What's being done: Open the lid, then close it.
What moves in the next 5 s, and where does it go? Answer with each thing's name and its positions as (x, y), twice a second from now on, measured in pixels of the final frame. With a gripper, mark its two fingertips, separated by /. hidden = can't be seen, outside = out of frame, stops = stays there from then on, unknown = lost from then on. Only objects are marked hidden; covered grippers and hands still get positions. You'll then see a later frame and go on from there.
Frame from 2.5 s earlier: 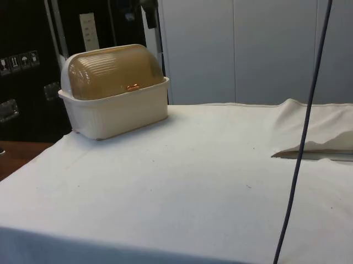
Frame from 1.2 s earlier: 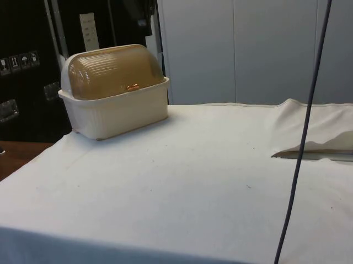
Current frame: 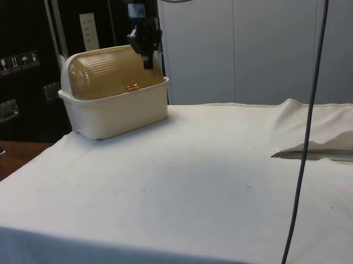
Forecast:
transparent box lid with copper handle: (115, 71) (115, 71) (115, 71) (115, 71) (115, 71) (115, 71) (114, 71) (114, 70) (113, 69) (111, 67) (110, 64)
black robot gripper: (149, 69)/(147, 67) (149, 78)/(148, 76) (146, 85)/(145, 83) (142, 89)/(141, 87) (141, 93)/(140, 90) (140, 93)/(139, 90) (139, 92)/(138, 89) (138, 90)/(137, 87) (137, 87)/(136, 85) (133, 80)/(132, 78) (129, 70)/(128, 67)

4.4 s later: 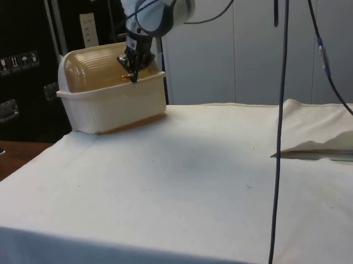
black robot gripper: (134, 82)/(133, 80) (130, 71)/(129, 69) (126, 62)/(124, 60) (121, 62)/(120, 59) (117, 56)/(116, 53) (114, 56)/(113, 53) (111, 54)/(110, 52) (108, 48)/(107, 46) (107, 44)/(107, 42) (109, 49)/(108, 47) (110, 52)/(109, 50)

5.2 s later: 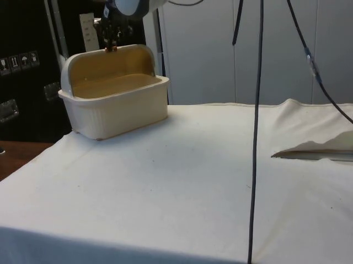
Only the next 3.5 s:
transparent box lid with copper handle: (108, 64) (109, 63) (109, 63) (111, 63) (112, 64) (113, 66) (114, 69) (115, 71)
black robot gripper: (110, 52)/(109, 50) (112, 50)/(111, 48) (114, 52)/(113, 50) (118, 56)/(117, 54) (122, 60)/(121, 58) (128, 62)/(127, 60) (136, 64)/(135, 62) (145, 66)/(143, 63)

